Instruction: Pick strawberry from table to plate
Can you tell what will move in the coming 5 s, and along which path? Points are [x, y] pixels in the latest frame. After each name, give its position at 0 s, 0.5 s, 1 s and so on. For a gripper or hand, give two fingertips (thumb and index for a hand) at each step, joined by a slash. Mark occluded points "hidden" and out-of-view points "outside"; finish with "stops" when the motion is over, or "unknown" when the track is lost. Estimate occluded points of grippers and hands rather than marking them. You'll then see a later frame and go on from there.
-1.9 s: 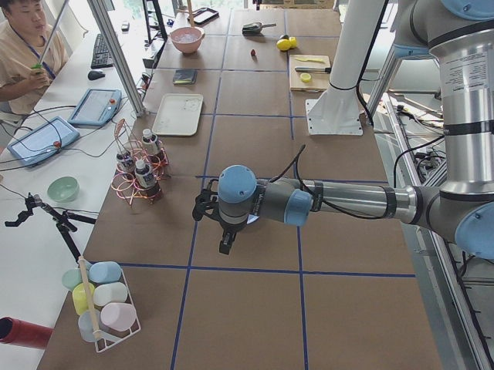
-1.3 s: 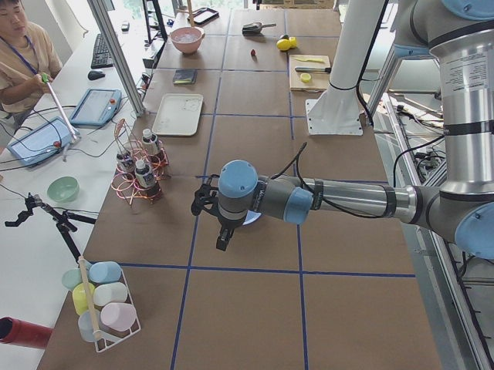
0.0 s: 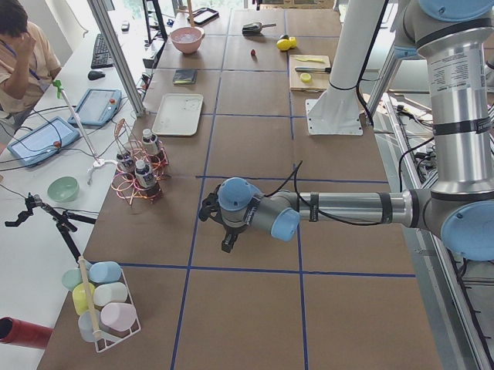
blue plate: [241, 203] [241, 203] [241, 203] [241, 203] [241, 203] [241, 203] [238, 192] [236, 172] [244, 113] [246, 113] [248, 112]
hand on the left: [25, 37]/[27, 32] [25, 36]/[26, 31] [24, 36]/[26, 31] [26, 36]/[28, 31] [39, 42]/[42, 39] [51, 48]/[57, 47] [74, 62]/[82, 61] [94, 74]/[103, 71] [86, 60]/[93, 55] [87, 66]/[94, 60] [88, 71]/[96, 66]
robot's left gripper: [230, 247]/[241, 224] [236, 239]/[247, 218] [235, 240]/[244, 219] [231, 238]/[238, 217] [230, 235]/[237, 215] [232, 233]/[238, 216] [233, 225]/[234, 222] [227, 191]/[227, 189] [241, 136]/[241, 135] [252, 120]/[252, 119] [251, 125]/[250, 124]

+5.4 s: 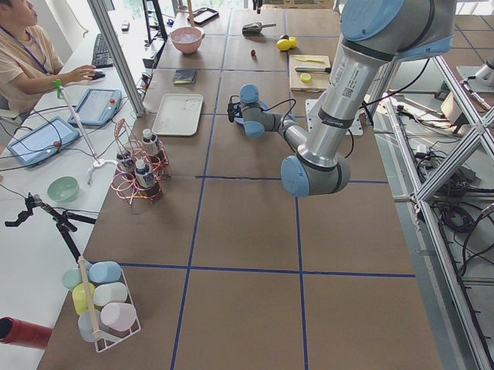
red strawberry: [253, 53] [253, 53] [253, 53] [253, 53] [253, 53] [254, 53] [254, 55] [251, 66] hidden hidden hidden
robot's left gripper: [251, 128]/[251, 126] [249, 126]/[249, 113] [248, 124]/[248, 110] [248, 125]/[248, 111] [248, 125]/[248, 111] [248, 125]/[248, 111] [248, 124]/[248, 109] [240, 121]/[240, 106] [228, 139]/[232, 122] [226, 158]/[232, 141] [226, 160]/[232, 143]
robot's right gripper: [259, 18]/[255, 15] [258, 31]/[256, 27] [259, 48]/[259, 42] [254, 57]/[255, 51] [253, 62]/[254, 55] [255, 60]/[255, 56] [256, 58]/[256, 56] [253, 65]/[253, 64] [254, 89]/[254, 87] [256, 110]/[256, 108] [255, 118]/[255, 115]

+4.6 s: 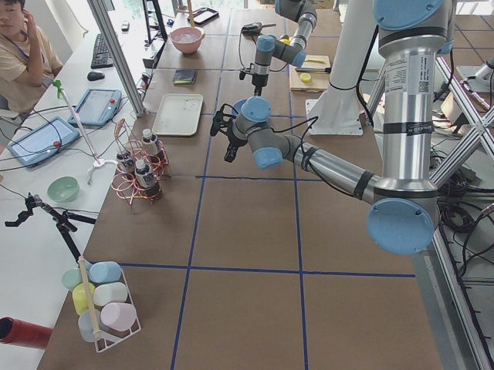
hand on the right: [28, 19]/[23, 11] [28, 20]/[23, 12] [28, 20]/[23, 12] [28, 21]/[23, 13] [28, 20]/[24, 13] [33, 23]/[30, 16] [42, 30]/[42, 25] [52, 38]/[55, 34] [52, 35]/[56, 32] [50, 30]/[52, 27] [36, 23]/[35, 17]
robot's left gripper: [226, 159]/[232, 142] [226, 160]/[232, 143] [226, 160]/[232, 142] [226, 160]/[232, 143] [226, 168]/[232, 150] [220, 196]/[231, 179] [199, 231]/[216, 213] [202, 248]/[216, 223] [228, 262]/[237, 235] [223, 263]/[234, 237] [224, 267]/[235, 239]
robot's right gripper: [256, 112]/[256, 109] [255, 118]/[255, 115] [254, 117]/[255, 115] [254, 117]/[255, 113] [256, 100]/[258, 93] [254, 63]/[256, 57] [250, 34]/[249, 29] [252, 16]/[249, 11] [256, 12]/[253, 8] stops

